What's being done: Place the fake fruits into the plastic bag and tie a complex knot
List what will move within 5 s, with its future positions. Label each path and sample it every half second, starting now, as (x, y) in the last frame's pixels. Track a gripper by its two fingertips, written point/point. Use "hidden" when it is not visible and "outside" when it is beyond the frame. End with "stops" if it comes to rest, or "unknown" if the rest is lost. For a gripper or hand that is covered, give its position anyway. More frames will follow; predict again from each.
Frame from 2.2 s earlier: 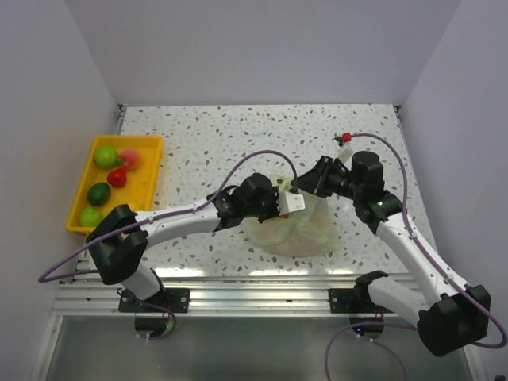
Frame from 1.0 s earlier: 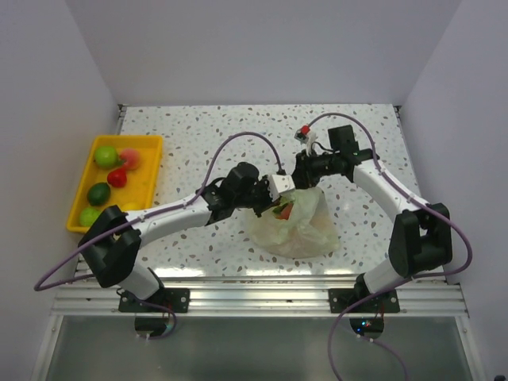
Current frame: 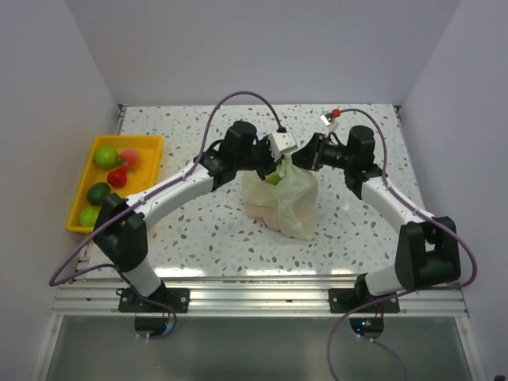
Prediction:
pale green plastic bag holding fruit: (282, 198) (280, 208) (279, 208) (283, 208) (282, 208) (281, 209) (281, 209) (282, 210) (284, 215) stops
robot's left gripper: (286, 165)/(286, 165) (281, 198)/(281, 199) (283, 200)/(283, 200) (296, 190)/(296, 191) (285, 194)/(285, 194) (283, 200)/(283, 200) (283, 197)/(283, 197) (286, 201)/(286, 201) (293, 203)/(293, 203) stops
robot's right gripper: (283, 161)/(284, 161) (281, 194)/(282, 193) (283, 204)/(285, 204) (281, 206)/(284, 205) (294, 202)/(297, 199) (292, 204)/(295, 202) (284, 194)/(288, 190) (281, 190)/(285, 185) (282, 191)/(288, 185) (305, 187)/(310, 183) (295, 211)/(300, 208)

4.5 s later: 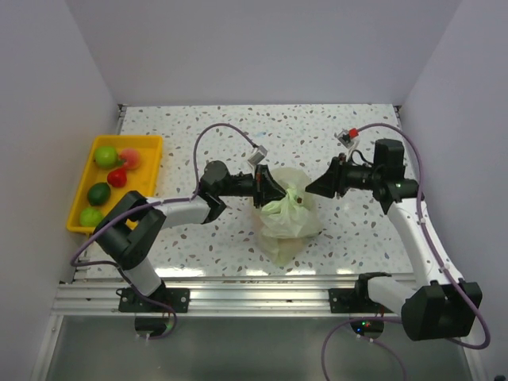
robot's left gripper: (294, 200)/(294, 200) (296, 202)/(296, 202) (299, 207)/(299, 207) (303, 207)/(303, 207) (306, 207)/(306, 207) (299, 200)/(299, 200) (300, 199)/(300, 199) (300, 201)/(300, 201) (303, 211)/(303, 211) (302, 215)/(302, 215) (300, 205)/(300, 206)
robot's right gripper: (306, 188)/(310, 185) (295, 210)/(299, 207) (288, 208)/(294, 204) (284, 204)/(290, 200) (285, 207)/(290, 202) (306, 205)/(311, 198) (306, 214)/(307, 213) (302, 190)/(306, 186) (295, 186)/(300, 182) (293, 185)/(300, 180) (295, 205)/(299, 198)

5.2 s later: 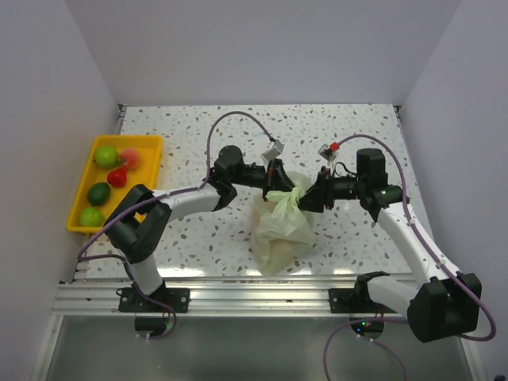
robot's left gripper: (303, 198)/(303, 198) (298, 203)/(298, 203) (297, 207)/(297, 207) (298, 205)/(298, 205) (298, 209)/(298, 209) (304, 217)/(304, 217) (303, 215)/(303, 215) (302, 214)/(302, 214) (303, 214)/(303, 214) (304, 220)/(304, 220) (304, 219)/(304, 219)
robot's right gripper: (293, 206)/(296, 202) (292, 192)/(296, 186) (308, 208)/(314, 202) (300, 210)/(301, 209) (298, 193)/(301, 191) (293, 194)/(297, 191) (306, 205)/(312, 200) (304, 212)/(307, 210) (300, 199)/(300, 199) (294, 202)/(297, 198) (312, 206)/(314, 203)

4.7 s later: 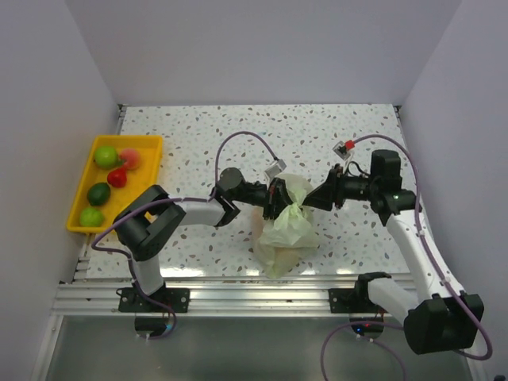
robot's left gripper: (304, 220)/(304, 220) (304, 219)/(304, 219) (305, 217)/(305, 217) (305, 218)/(305, 218) (291, 207)/(290, 211) (263, 196)/(261, 213) (269, 198)/(268, 216) (286, 203)/(286, 216) (274, 209)/(274, 209) (256, 208)/(256, 208) (241, 199)/(241, 199)
robot's right gripper: (303, 201)/(307, 196) (311, 211)/(313, 208) (303, 213)/(305, 209) (299, 213)/(300, 212) (301, 217)/(302, 216) (299, 208)/(299, 207) (290, 205)/(290, 204) (289, 205)/(289, 204) (291, 208)/(291, 207) (304, 205)/(304, 205) (318, 206)/(318, 206)

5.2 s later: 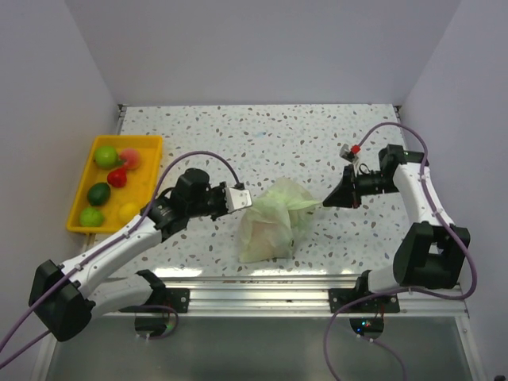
pale green plastic bag holding fruit: (275, 221) (276, 218) (276, 219) (278, 220) (278, 220) (279, 219) (282, 218) (282, 217) (279, 217) (277, 217) (280, 205)
robot's left gripper: (236, 200)/(236, 200) (230, 196)/(230, 197) (233, 201)/(234, 203) (235, 186)/(237, 215) (249, 197)/(247, 227) (245, 202)/(245, 204) (252, 209)/(252, 211) (254, 219)/(254, 219) (251, 224)/(251, 224) stops
robot's right gripper: (325, 203)/(325, 202) (334, 203)/(334, 203) (336, 211)/(336, 209) (331, 221)/(335, 203) (318, 227)/(321, 205) (317, 210)/(318, 209) (316, 200)/(316, 200) (312, 188)/(312, 188) (305, 182)/(305, 182) (305, 179)/(305, 179) (305, 175)/(305, 175)

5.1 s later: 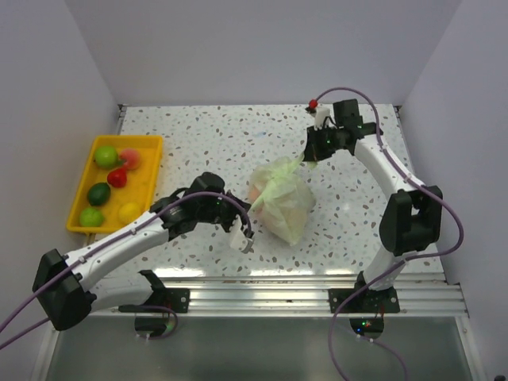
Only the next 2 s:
pale green plastic bag holding fruit: (282, 198) (277, 180) stops
robot's left gripper: (250, 210)/(250, 210) (243, 186)/(243, 186) (236, 177)/(235, 197) (215, 133)/(232, 160) (178, 164)/(204, 175)
robot's right gripper: (305, 157)/(305, 157) (309, 151)/(309, 151) (319, 160)/(331, 156) (331, 140)/(354, 128) (325, 197)/(347, 192)

